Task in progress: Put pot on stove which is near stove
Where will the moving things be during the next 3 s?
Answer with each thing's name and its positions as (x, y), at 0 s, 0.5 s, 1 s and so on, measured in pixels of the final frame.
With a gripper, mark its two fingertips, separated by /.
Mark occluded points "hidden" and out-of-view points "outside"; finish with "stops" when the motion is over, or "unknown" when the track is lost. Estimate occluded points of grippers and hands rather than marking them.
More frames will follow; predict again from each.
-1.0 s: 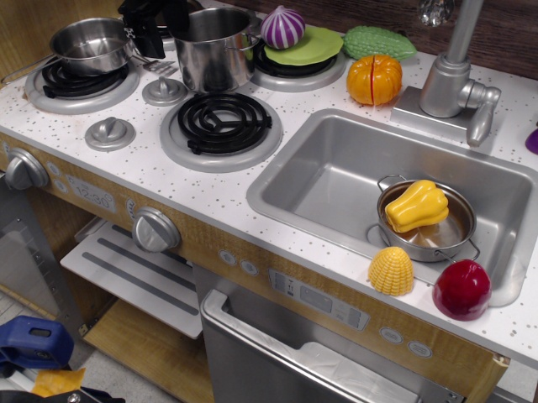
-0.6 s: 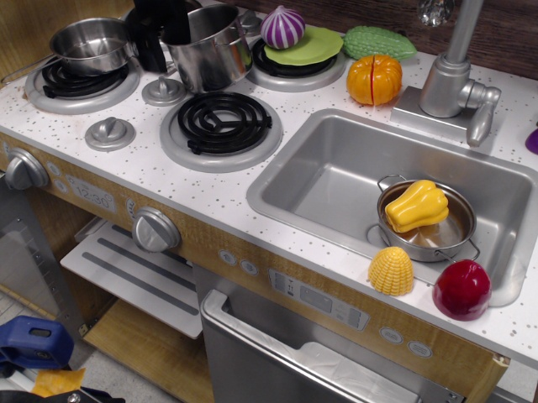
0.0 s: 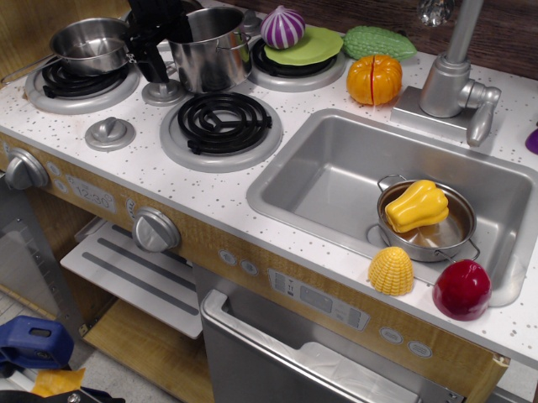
tall steel pot: (209, 50) (205, 46) (209, 46) (215, 43) (223, 47) (227, 64) (231, 81)
black robot gripper: (161, 82)/(188, 60) (176, 78)/(184, 64) (189, 75)/(194, 62) (199, 71)/(203, 59) (215, 76)/(217, 64) (221, 95)/(223, 82) (228, 114)/(230, 100)

